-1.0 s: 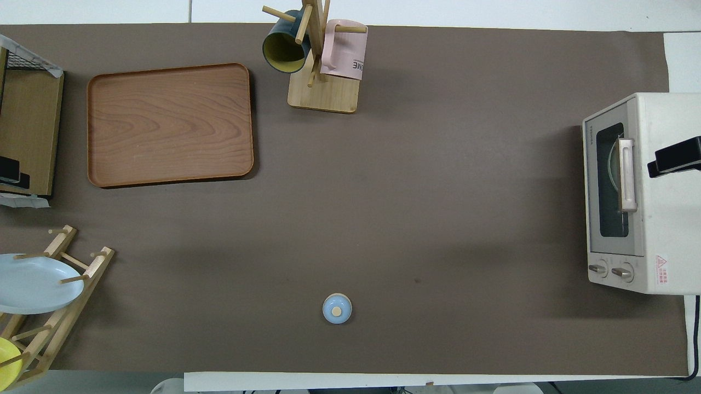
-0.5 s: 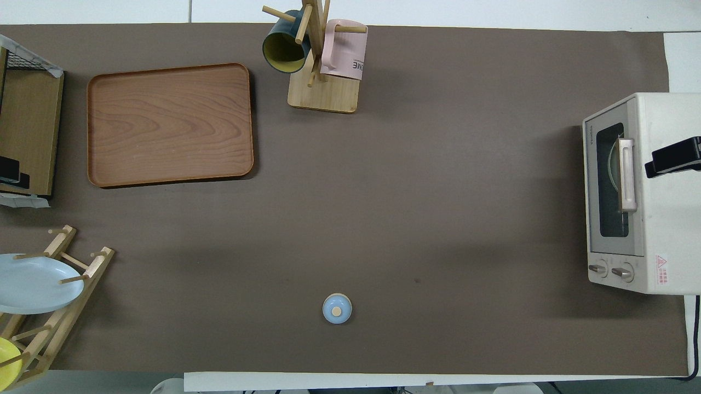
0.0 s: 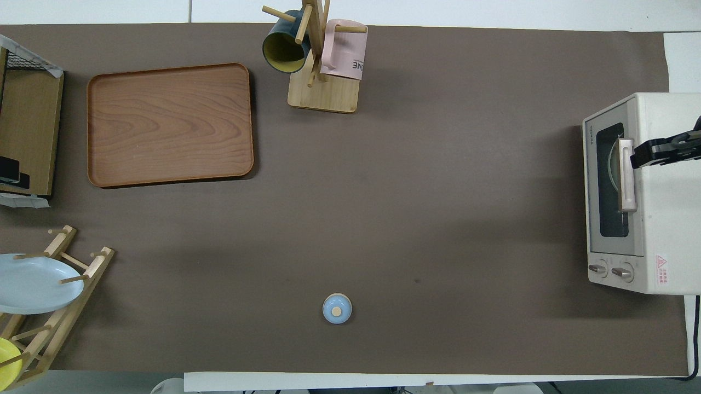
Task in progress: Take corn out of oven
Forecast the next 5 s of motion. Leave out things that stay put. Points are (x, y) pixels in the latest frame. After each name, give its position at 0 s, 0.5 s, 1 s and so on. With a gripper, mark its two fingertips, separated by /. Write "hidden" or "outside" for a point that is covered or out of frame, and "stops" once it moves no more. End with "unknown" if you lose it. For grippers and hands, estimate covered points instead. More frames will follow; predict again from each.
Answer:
toaster oven door with glass window: (613, 178) (611, 179) (595, 179) (560, 185) (552, 186) stops
light green plate: hidden hidden hidden hidden hidden hidden hidden hidden (391, 207) (334, 203) hidden
yellow corn cob: hidden hidden hidden hidden hidden hidden hidden hidden (395, 210) (340, 203) hidden
robot's left gripper: (25, 182)/outside (25, 182)/outside (25, 182)/outside (25, 182)/outside (25, 182)/outside (25, 182)/outside (25, 183)/outside (20, 183)/outside (14, 184)/outside (16, 186)/outside (104, 177)/(56, 199)
robot's right gripper: (663, 158)/(635, 162) (626, 169)/(626, 169) (583, 169)/(583, 169) (497, 158)/(488, 159) (566, 163)/(535, 163) (567, 174)/(540, 177) (561, 178)/(553, 180) (523, 173)/(522, 174) (348, 204)/(347, 204) (294, 200)/(290, 200) (322, 165)/(303, 163)

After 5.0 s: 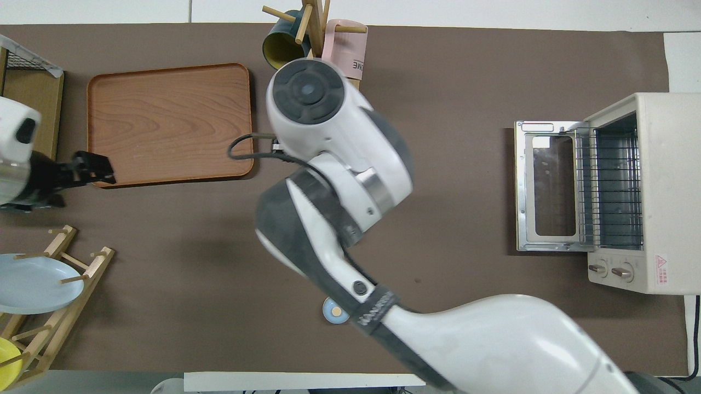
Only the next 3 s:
toaster oven door with glass window: (552, 186) (552, 186) (552, 186) (559, 185) (578, 182) (613, 178) (613, 178)
yellow corn cob: hidden (328, 206) (326, 201) (281, 175) (167, 131) (182, 127) (183, 127)
robot's left gripper: (107, 178)/(59, 200) (299, 189)/(269, 219) (338, 194)/(313, 215) (281, 163)/(263, 173) (172, 132)/(152, 135) (185, 129)/(148, 134) (88, 148)/(34, 161)
robot's right gripper: (324, 164)/(306, 162) (460, 170)/(460, 170) (503, 183)/(503, 183) (510, 184)/(509, 184) (564, 168)/(563, 168) (653, 139)/(623, 143) (697, 150)/(637, 157)

